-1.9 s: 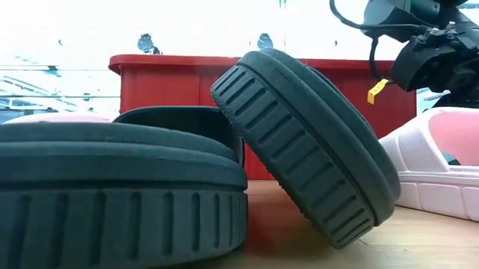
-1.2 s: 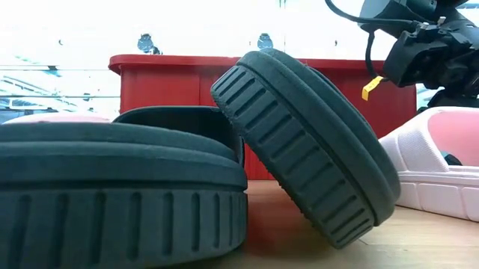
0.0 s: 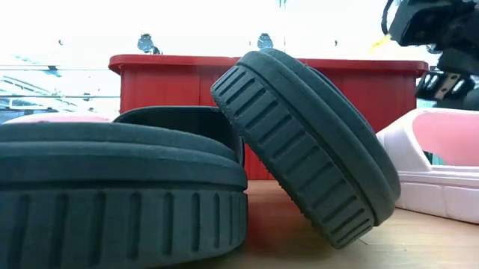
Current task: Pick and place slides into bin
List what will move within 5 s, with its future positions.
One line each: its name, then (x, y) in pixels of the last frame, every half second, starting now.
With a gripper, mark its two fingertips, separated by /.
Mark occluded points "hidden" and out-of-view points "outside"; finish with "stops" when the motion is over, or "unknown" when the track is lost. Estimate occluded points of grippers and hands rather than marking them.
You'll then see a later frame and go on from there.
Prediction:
black slide with grooved strap: (470, 121) (445, 64) (438, 64) (434, 66) (433, 69) (433, 70) (433, 70) (430, 65) (424, 57) (421, 54) (421, 54)
dark slide with ribbed sole: (305, 146) (365, 143) (370, 146) stops
robot's left gripper: outside outside outside outside outside outside (344, 0)/outside (333, 14)/(343, 1) (335, 39)/(353, 17) (344, 33)/(363, 7) (351, 41)/(371, 16)
robot's right gripper: outside (438, 14)/(438, 14) (423, 20)/(423, 20) (421, 25)/(421, 25) (420, 27)/(420, 27) (419, 29)/(419, 29) (418, 29)/(418, 29) (417, 27)/(417, 27) (407, 13)/(407, 13) stops

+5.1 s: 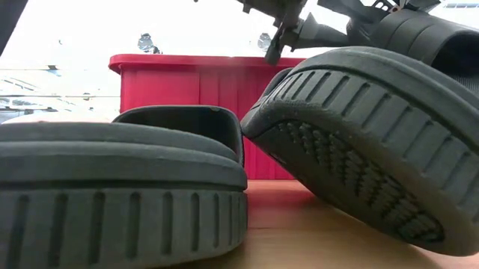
black slide with grooved strap: (421, 54) (421, 54) (417, 49) (372, 34) (328, 18) (283, 3) (280, 6) (278, 9) (273, 9) (270, 7) (265, 2)
dark slide with ribbed sole: (120, 188) (120, 188) (112, 188) (108, 187) (105, 187) stops
robot's left gripper: (352, 40)/(369, 18) (361, 31)/(363, 28) (356, 22)/(357, 20) outside outside outside outside outside outside outside outside
robot's right gripper: (405, 10)/(405, 10) (405, 7)/(403, 9) outside outside outside outside outside outside outside outside outside

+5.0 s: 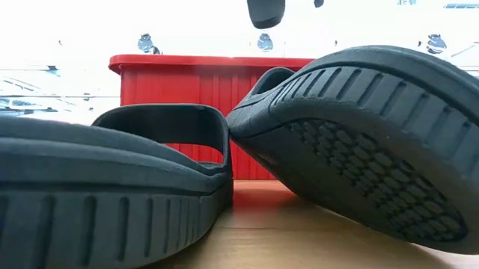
black slide with grooved strap: (265, 2) (238, 45) (239, 66) (238, 75) (237, 75) hidden hidden hidden hidden hidden hidden
robot's right gripper: outside (249, 45)/(253, 48) (248, 81)/(253, 84) (257, 55)/(260, 58) (252, 80)/(256, 82) (243, 112)/(248, 115) (236, 130)/(240, 133) (236, 134)/(241, 137) (238, 143)/(244, 147) (232, 140)/(238, 144) (233, 140)/(239, 146)

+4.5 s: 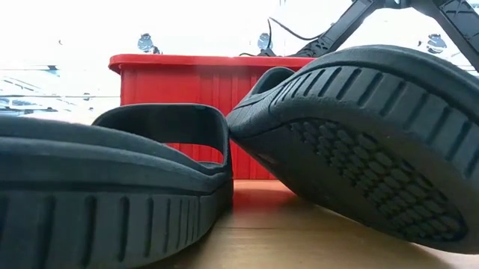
robot's right gripper: (232, 140)/(238, 144) (233, 140)/(239, 146) (230, 139)/(243, 148) (232, 137)/(246, 147) (234, 140)/(246, 148) (241, 116)/(251, 122) (260, 138)/(272, 138) (263, 146)/(274, 144) (253, 144)/(264, 143) (260, 148)/(270, 146) (249, 147)/(259, 147)

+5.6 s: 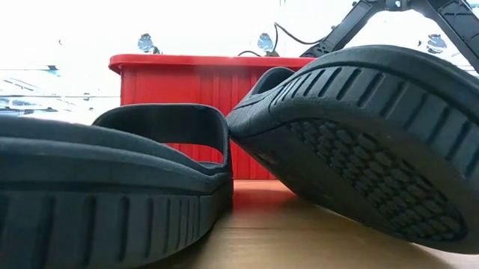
robot's right gripper: (232, 137)/(243, 140) (259, 134)/(267, 134) (259, 153)/(267, 153) (254, 164)/(262, 165) (247, 157)/(255, 158) (246, 154)/(253, 154) (236, 145)/(243, 147) (245, 104)/(251, 105) (281, 43)/(281, 42) (312, 7)/(303, 14) outside/(322, 10)

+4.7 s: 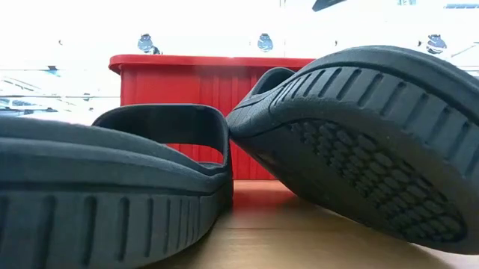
robot's right gripper: (325, 2)/(313, 13) outside/(324, 10) outside/(323, 10) outside/(322, 9) outside/(322, 9) outside/(319, 15) (327, 0)/(319, 16) (327, 0)/(319, 16) (324, 4)/(317, 18) outside/(311, 10) outside/(309, 8)

